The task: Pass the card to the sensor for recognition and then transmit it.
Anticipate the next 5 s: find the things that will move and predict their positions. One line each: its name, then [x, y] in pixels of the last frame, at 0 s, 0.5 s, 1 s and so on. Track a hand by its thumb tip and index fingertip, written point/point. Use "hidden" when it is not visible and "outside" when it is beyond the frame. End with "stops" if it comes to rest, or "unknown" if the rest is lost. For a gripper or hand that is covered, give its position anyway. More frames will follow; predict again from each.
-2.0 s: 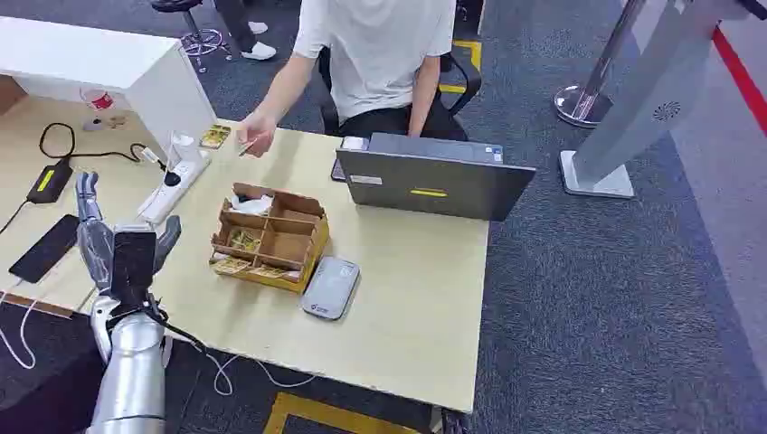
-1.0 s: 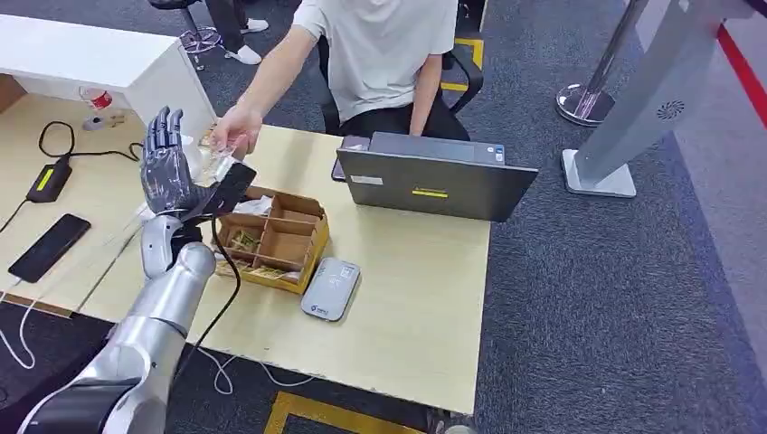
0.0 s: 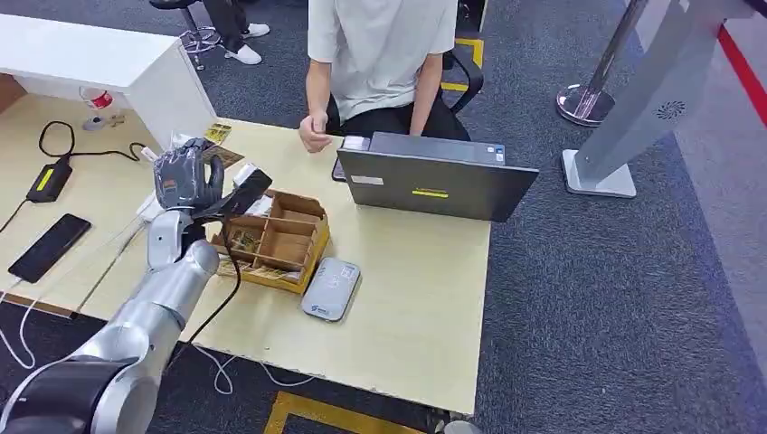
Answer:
pale printed card: [224, 157] [292, 180] [373, 222] [372, 249] [357, 219] [343, 177] [332, 136] [335, 106] hidden [296, 156] [296, 156]
robot hand: [217, 158]/[215, 147] [287, 184]/[286, 172] [371, 226]/[376, 214] [369, 249]/[377, 234] [357, 222]/[363, 209] [346, 183]/[352, 171] [336, 146]/[342, 131] [333, 116]/[341, 80] [343, 147]/[350, 87] [313, 244]/[322, 185] [296, 289]/[306, 235]
human hand on the left: [319, 128]/[325, 140] [338, 141]/[337, 149] [337, 141]/[337, 150] [336, 142]/[337, 152] [333, 140]/[331, 148] [330, 136]/[324, 142] [329, 128]/[322, 134] [337, 105]/[335, 116] [296, 115]/[293, 123] [330, 136]/[328, 143] [339, 139]/[339, 147]

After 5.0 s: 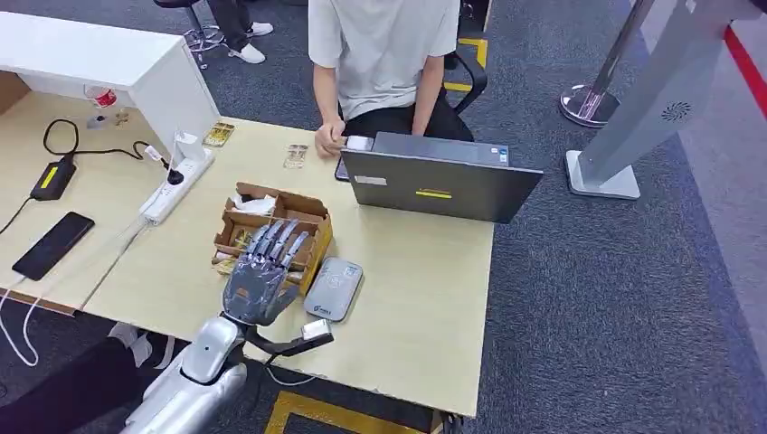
robot hand: [296, 289]/[306, 235] [280, 285]/[286, 229] [277, 283]/[282, 227] [275, 270]/[278, 252] [272, 265]/[275, 251] [275, 222]/[278, 207] [292, 226]/[294, 182] [296, 258]/[302, 196] [287, 284]/[300, 224] [282, 287]/[296, 228] [283, 276]/[290, 249]
human hand on the left: [339, 139]/[339, 147] [338, 139]/[339, 147] [337, 141]/[339, 150] [338, 141]/[339, 150] [338, 140]/[339, 148] [313, 147]/[323, 159] [323, 141]/[330, 152] [339, 133]/[341, 143] stops

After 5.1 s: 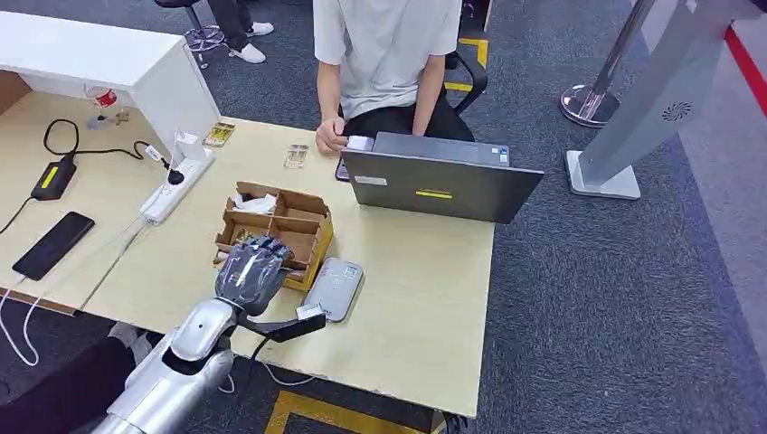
yellow printed card: [274, 271] [279, 270] [311, 263] [441, 259] [475, 316] [489, 339] [489, 339] [489, 339] [489, 339] [489, 339] [514, 323]
robot hand: [283, 273]/[289, 254] [284, 272]/[288, 255] [286, 258]/[292, 242] [292, 221]/[294, 201] [297, 210]/[289, 159] [279, 272]/[278, 218] [228, 279]/[229, 230] [204, 279]/[207, 228] [222, 283]/[228, 231] [230, 289]/[237, 237] [229, 282]/[235, 250]
human hand on the left: [342, 133]/[343, 143] [339, 139]/[342, 147] [333, 140]/[337, 149] [312, 140]/[322, 156] [320, 143]/[328, 156] [322, 141]/[331, 153] [324, 141]/[332, 153] [324, 141]/[331, 153] [332, 131]/[328, 140] [576, 225]/[572, 236] [559, 262]/[554, 272]
human hand on the right: [413, 140]/[419, 147] [413, 140]/[419, 147] [413, 140]/[419, 147] [413, 140]/[420, 147] [413, 138]/[422, 145] [409, 133]/[423, 140] [403, 132]/[413, 138] [403, 133]/[413, 139] [404, 132]/[413, 139] [570, 161]/[582, 164] [573, 170]/[578, 176]

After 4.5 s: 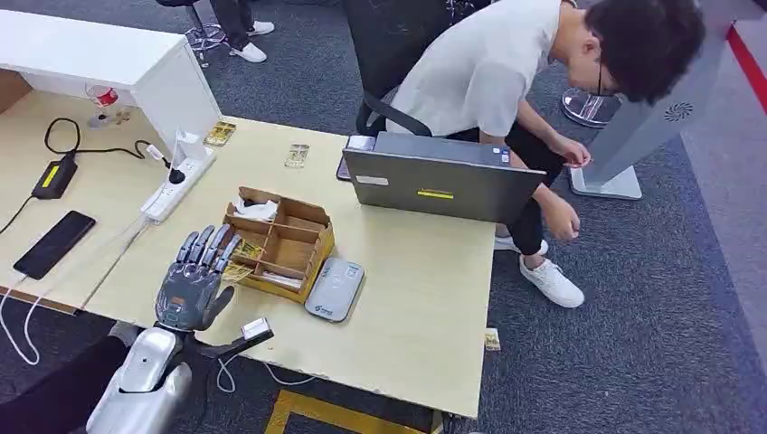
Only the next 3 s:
yellow printed card: [489, 339] [514, 323] [539, 306] [545, 134] [422, 135] [280, 174] hidden
yellow printed card: [232, 272] [234, 270] [235, 267] [252, 236] [261, 182] [290, 112] [310, 111]
robot hand: [230, 289]/[237, 237] [229, 282]/[235, 250] [229, 275]/[232, 263] [241, 245]/[240, 233] [251, 189]/[253, 177] [283, 120]/[285, 97] [301, 120]/[306, 85]
human hand on the left: [576, 225]/[572, 236] [559, 262]/[554, 272] [542, 299]/[536, 307] [541, 134]/[541, 145] [419, 115]/[421, 132] [292, 115]/[301, 136] [310, 106]/[319, 120]
human hand on the right: [570, 161]/[582, 164] [573, 170]/[578, 176] [576, 179]/[573, 187] [508, 128]/[513, 139] [471, 134]/[474, 146] [437, 138]/[443, 146] [433, 139]/[439, 146]

